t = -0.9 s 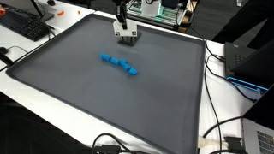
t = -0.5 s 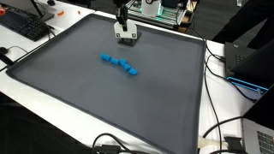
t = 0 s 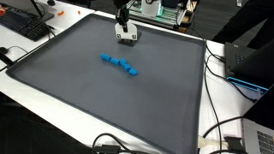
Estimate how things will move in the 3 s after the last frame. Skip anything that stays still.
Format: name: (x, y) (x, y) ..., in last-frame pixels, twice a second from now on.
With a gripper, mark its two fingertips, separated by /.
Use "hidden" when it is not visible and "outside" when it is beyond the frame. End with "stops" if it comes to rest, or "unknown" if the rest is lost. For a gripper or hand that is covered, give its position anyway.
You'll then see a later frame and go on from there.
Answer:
gripper: (126, 32)/(126, 32) (125, 34)/(125, 34) (125, 35)/(125, 36) (125, 34)/(123, 36) (117, 20)/(115, 26) outside/(116, 5) outside/(123, 5)

